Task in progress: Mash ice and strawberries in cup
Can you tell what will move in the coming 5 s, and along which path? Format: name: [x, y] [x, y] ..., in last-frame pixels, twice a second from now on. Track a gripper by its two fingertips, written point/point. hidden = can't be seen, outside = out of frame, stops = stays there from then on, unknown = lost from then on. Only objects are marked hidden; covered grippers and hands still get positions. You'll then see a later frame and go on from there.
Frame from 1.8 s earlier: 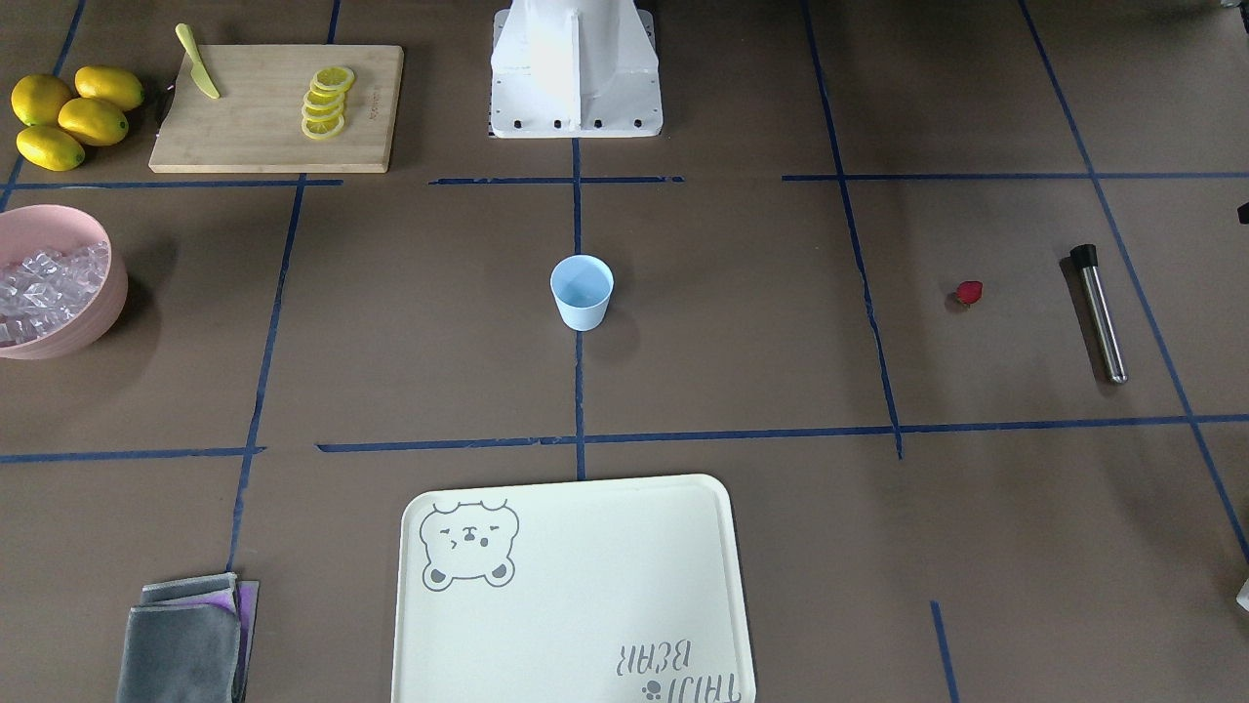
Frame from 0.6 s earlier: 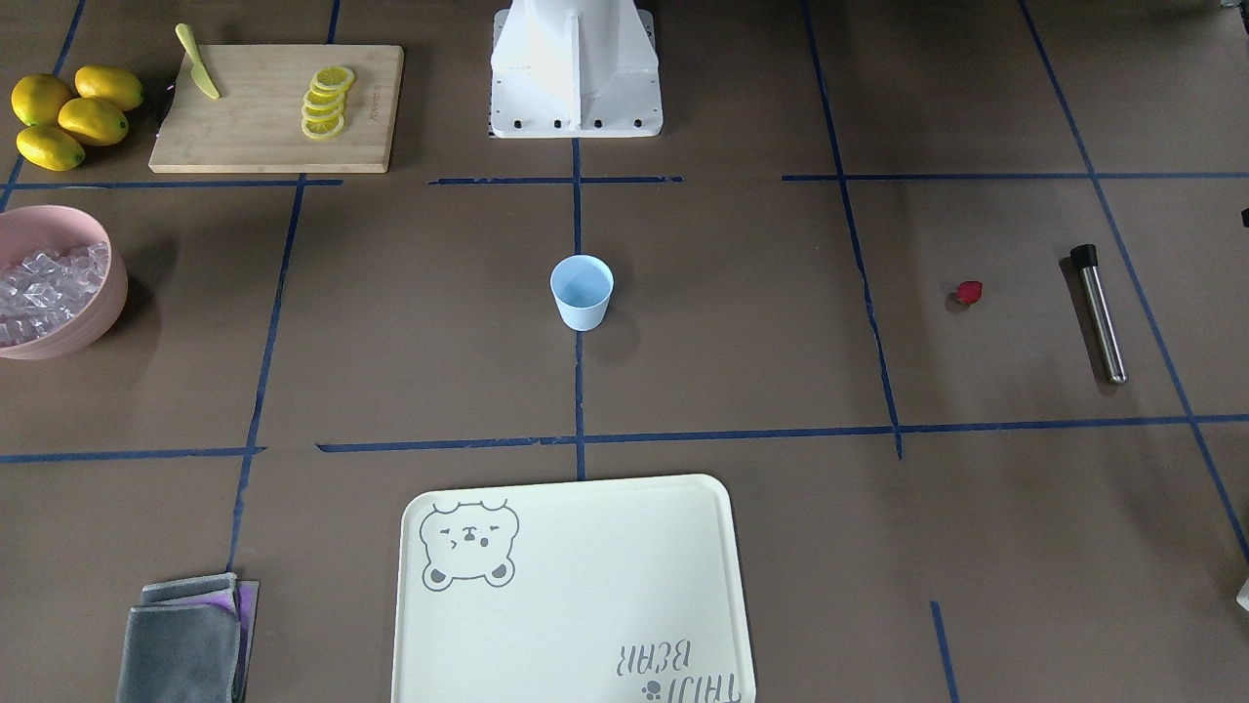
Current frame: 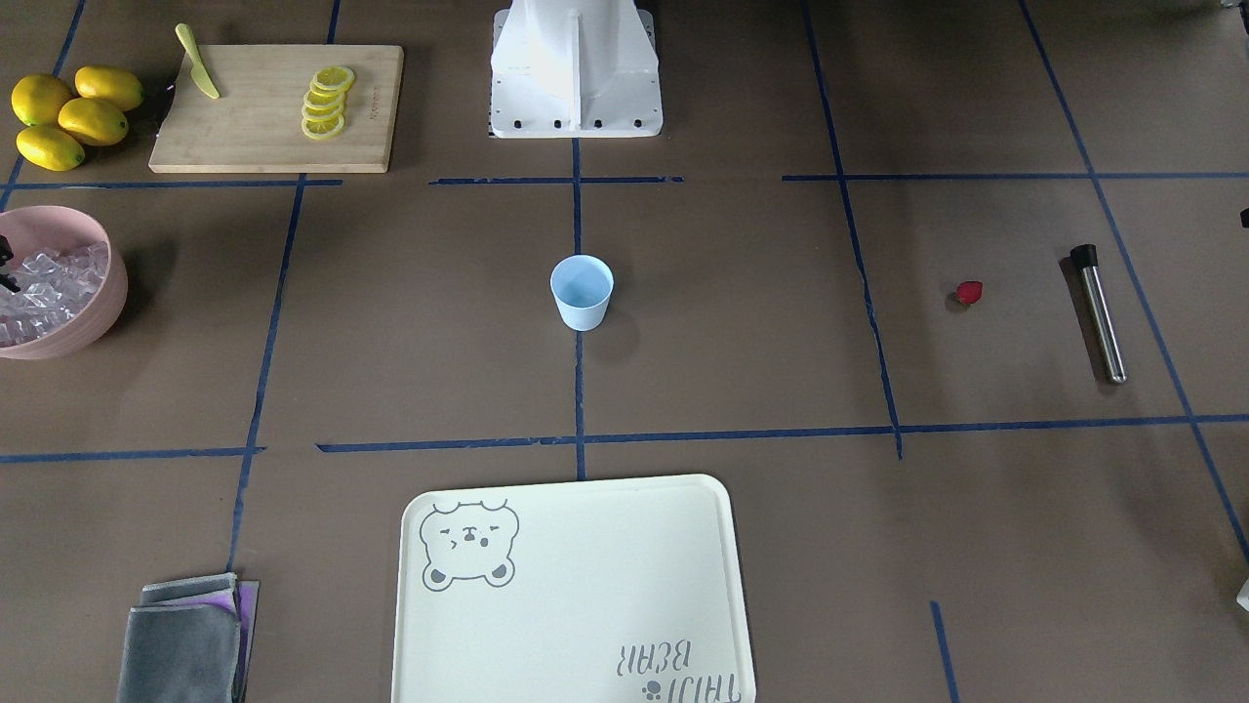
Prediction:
clear ice cube: [43, 297] [43, 297] [43, 297] [43, 297] [43, 297] [66, 304] [111, 317] [224, 308] [391, 283] [527, 267] [583, 274]
robot's right gripper: [12, 290]/outside [66, 280]/outside [69, 274]/outside [69, 276]/[4, 308] [56, 289]/[30, 302] [45, 289]/[20, 302] [80, 312]/[52, 325] [263, 305]/[235, 315] [483, 262]/[457, 267] [592, 258]/[568, 260] [595, 264]/[570, 267]

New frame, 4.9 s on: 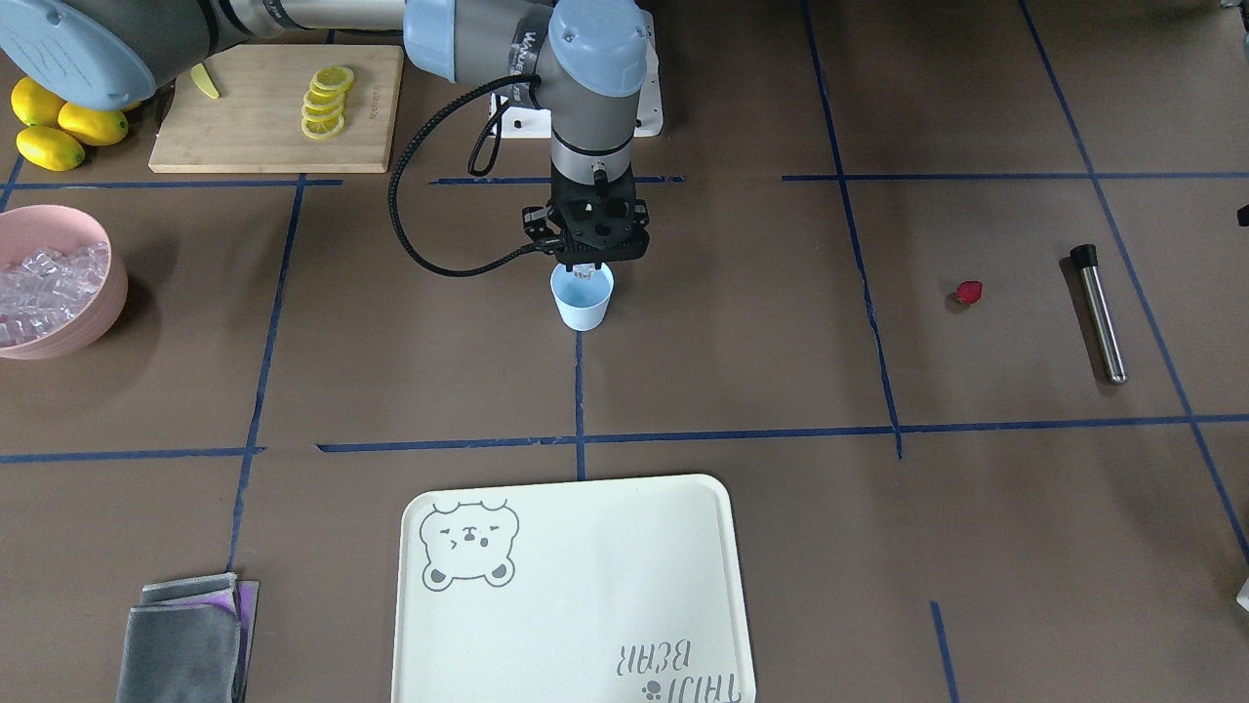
clear ice cube: [584, 269] [582, 290] stops
robot's right gripper: [595, 263]/[571, 265] [613, 260]/[545, 268] [521, 278]/[445, 294] [339, 256]/[260, 283] [180, 251]/[99, 291] [108, 229]/[34, 274] [83, 224]/[17, 267] [76, 231]/[13, 271] [74, 239]/[18, 274] [70, 244]/[24, 273] [64, 249]/[27, 272]

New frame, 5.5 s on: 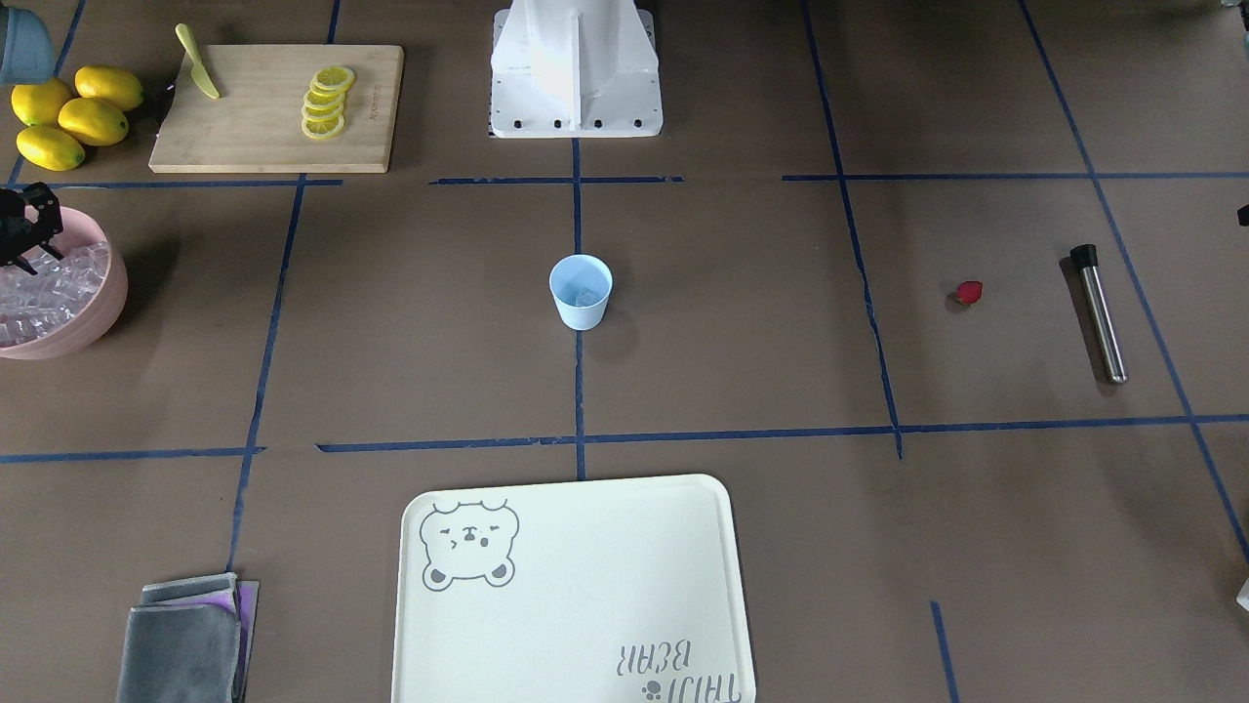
clear ice cube: [47, 295] [47, 295] [47, 295] [56, 297] [100, 307] [174, 307] [276, 298] [378, 288] [474, 278] [564, 269] [573, 280]
robot's right gripper: [60, 253]/[31, 271] [52, 256]/[32, 268] [51, 269]/[29, 282] [64, 288]/[40, 301] [99, 301]/[73, 312] [200, 306]/[175, 316] [313, 297]/[290, 306] [413, 284]/[390, 290] [516, 267]/[494, 271] [579, 268]/[558, 271] [588, 266]/[568, 268]

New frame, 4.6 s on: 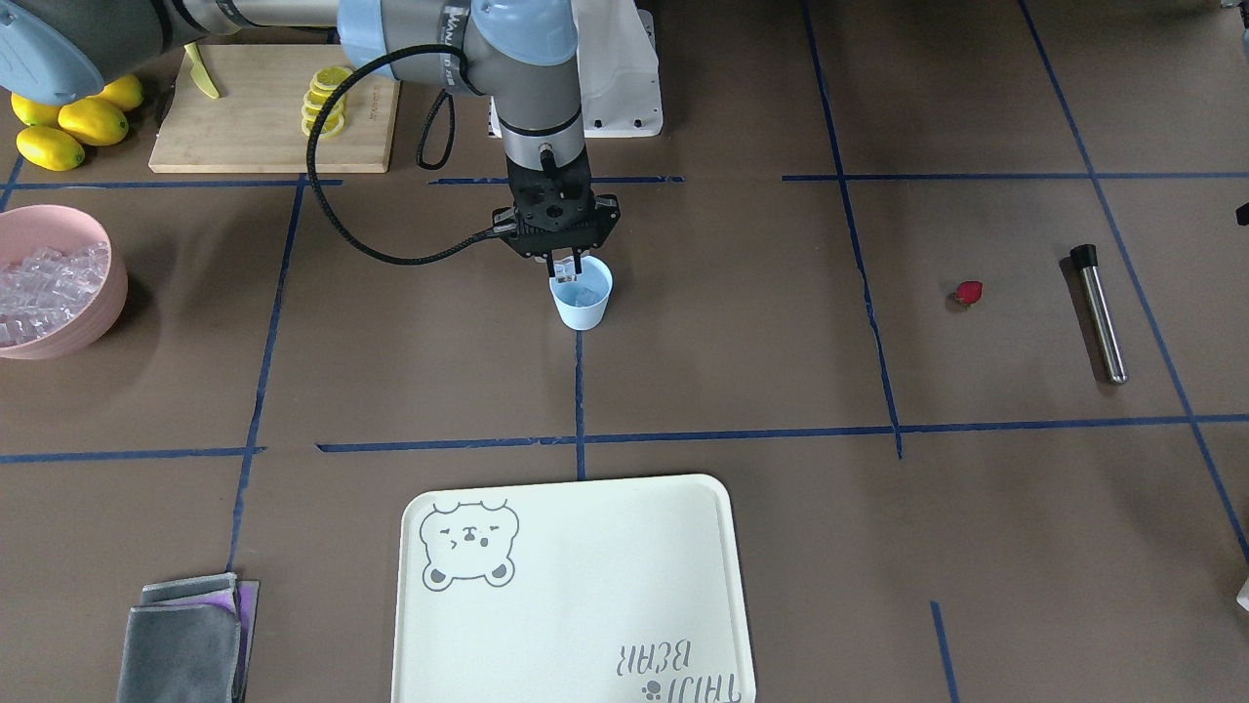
clear ice cube: [564, 269] [576, 283] [584, 293] stops
robot's right gripper: [584, 268]/[564, 271] [589, 264]/[567, 267] [606, 261]/[540, 270] [527, 294]/[451, 307] [355, 302]/[273, 329] [152, 298]/[64, 335] [52, 265]/outside [23, 272]/outside [35, 274]/outside [29, 270]/outside [19, 274]/outside

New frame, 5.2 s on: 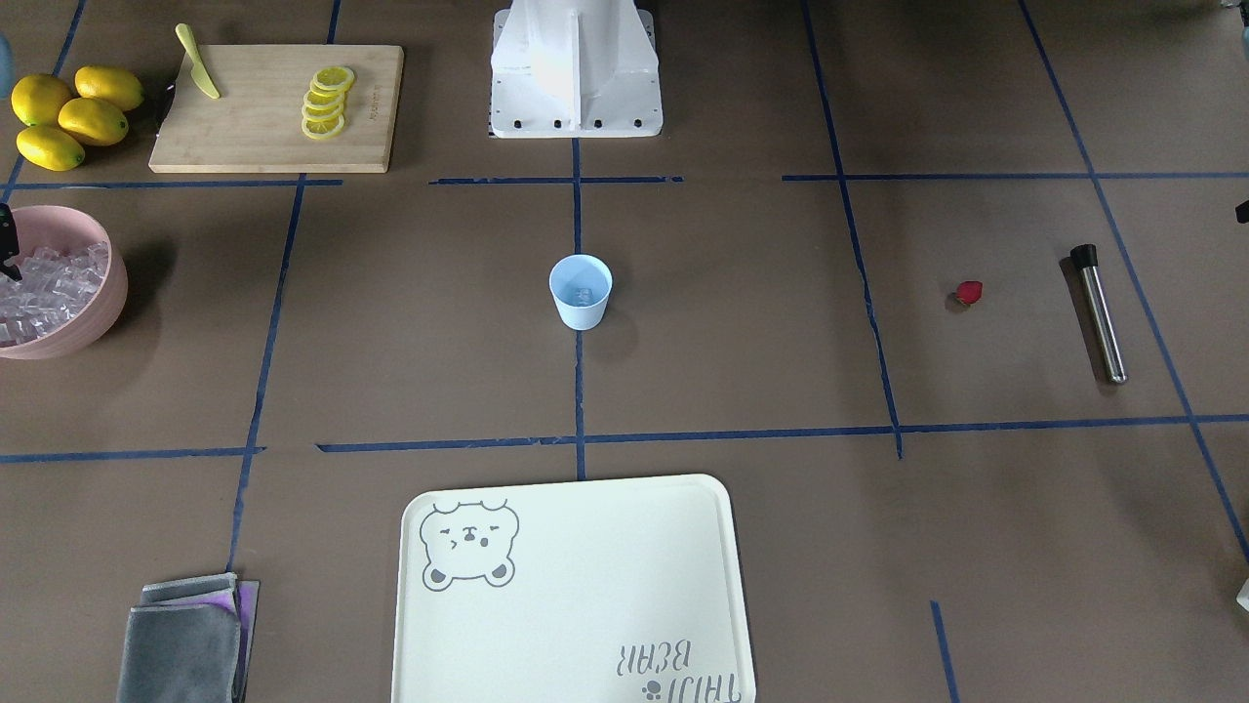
clear ice cube: [8, 287] [95, 291] [182, 296] [268, 300] [366, 286] [464, 270] [562, 254] [579, 284] [580, 295] stops
robot's left gripper: outside/[1237, 214] outside/[1237, 214] outside/[1237, 214] outside/[1237, 215] outside/[1237, 216] outside/[1237, 217] outside/[1234, 217] outside/[1234, 218] outside/[1233, 220] outside/[1235, 232] outside/[1236, 248]
robot's right gripper: [16, 277]/outside [6, 273]/outside [74, 290]/[48, 298] [281, 292]/[257, 298] [460, 262]/[437, 265] [581, 249]/[560, 250] [589, 247]/[569, 248] [605, 244]/[554, 246] [570, 282]/[491, 286] [319, 348]/[226, 369] [1, 344]/outside

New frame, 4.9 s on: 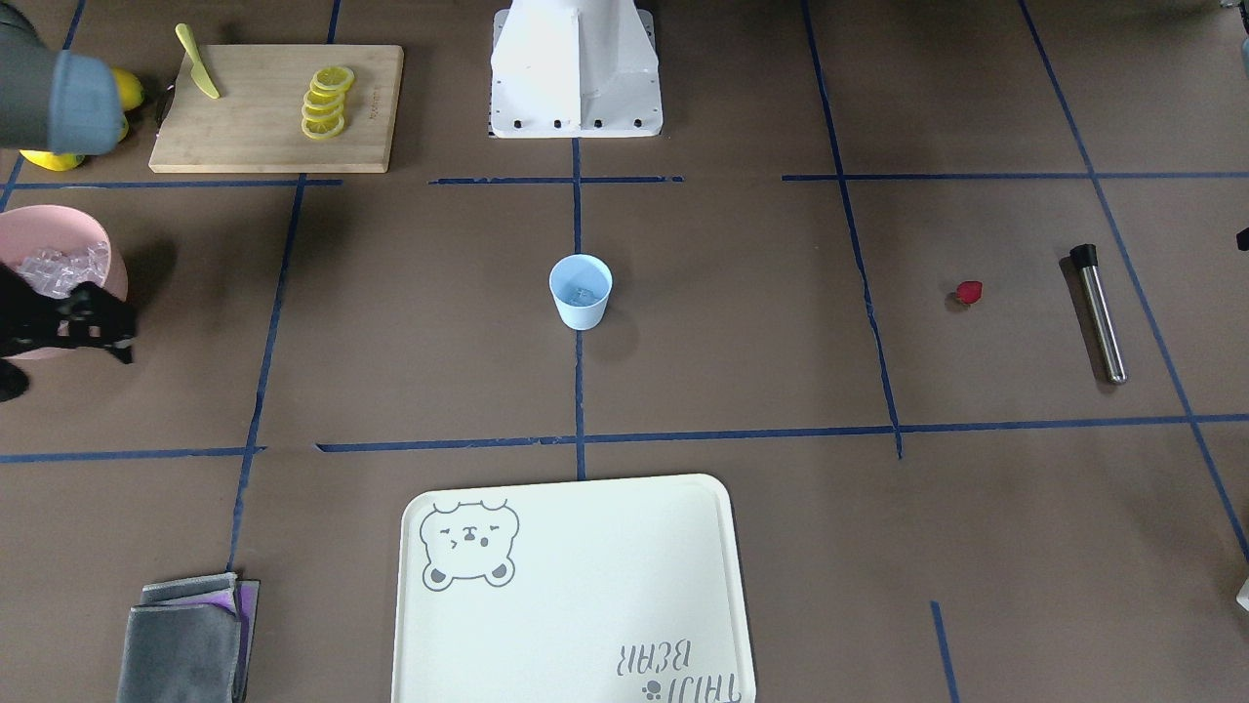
red strawberry: [968, 293] [968, 293] [968, 293] [968, 293] [968, 293] [968, 293] [968, 293] [968, 293] [954, 290] [868, 269] [782, 248]
robot's left gripper: outside/[1237, 246] outside/[1233, 252] outside/[1203, 260] [1164, 285]/[1095, 274] [1066, 280]/[1002, 272] [1006, 278]/[945, 271] [997, 284]/[937, 277] [996, 291]/[938, 285] [973, 293]/[947, 290] [943, 275]/[921, 273] [839, 249]/[815, 249]
robot's right gripper: [68, 353]/outside outside outside outside stops

